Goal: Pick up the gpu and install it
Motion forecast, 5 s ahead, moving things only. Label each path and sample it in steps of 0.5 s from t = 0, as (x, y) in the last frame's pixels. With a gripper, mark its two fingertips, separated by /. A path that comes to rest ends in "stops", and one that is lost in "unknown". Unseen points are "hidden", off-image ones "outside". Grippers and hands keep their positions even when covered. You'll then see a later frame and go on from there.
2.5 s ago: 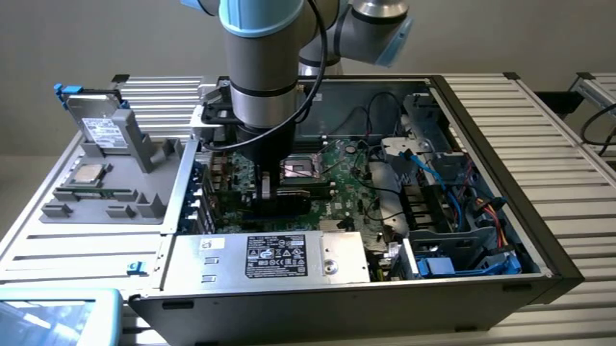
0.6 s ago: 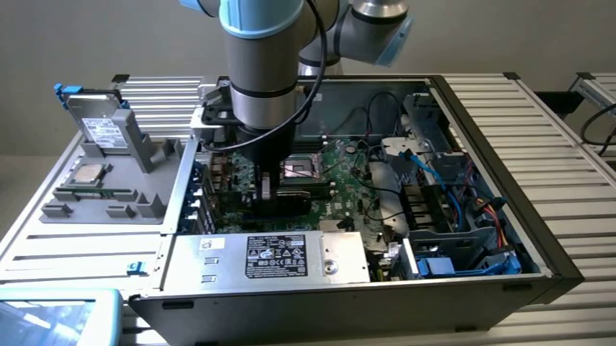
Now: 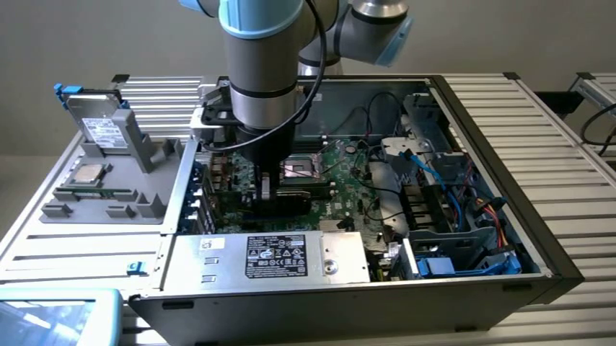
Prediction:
gripper: (269, 203)/(269, 212) (269, 203)/(269, 212) (269, 203)/(269, 212) (270, 203)/(270, 212) (270, 203)/(269, 212) (269, 203)/(269, 212) (269, 203)/(269, 212) (268, 203)/(268, 212) (269, 200)/(269, 213) (269, 192)/(268, 205) (268, 183)/(267, 196)

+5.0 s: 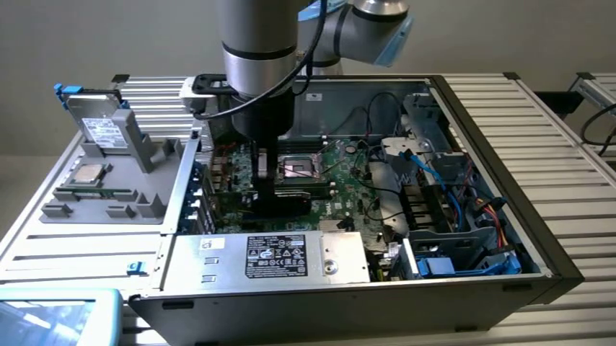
gripper: (268, 183)/(267, 196) (267, 176)/(267, 189) (266, 176)/(266, 189) (266, 177)/(265, 190) (264, 181)/(264, 187) (263, 184)/(263, 185) (260, 184)/(260, 185) (261, 184)/(261, 185) (258, 185)/(258, 186) stops

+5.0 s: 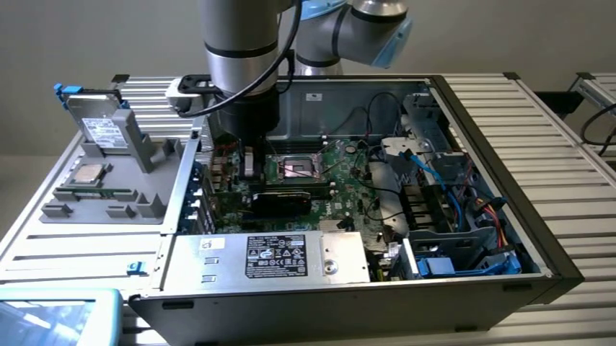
gripper: (258, 189)/(258, 190) (257, 189)/(257, 190) (256, 190)/(256, 191) (256, 193)/(256, 194) (256, 190)/(256, 191) (262, 185)/(262, 186) (271, 185)/(271, 186) (272, 188)/(272, 189) (272, 192)/(272, 193) (272, 192)/(272, 193) (270, 183)/(270, 184)

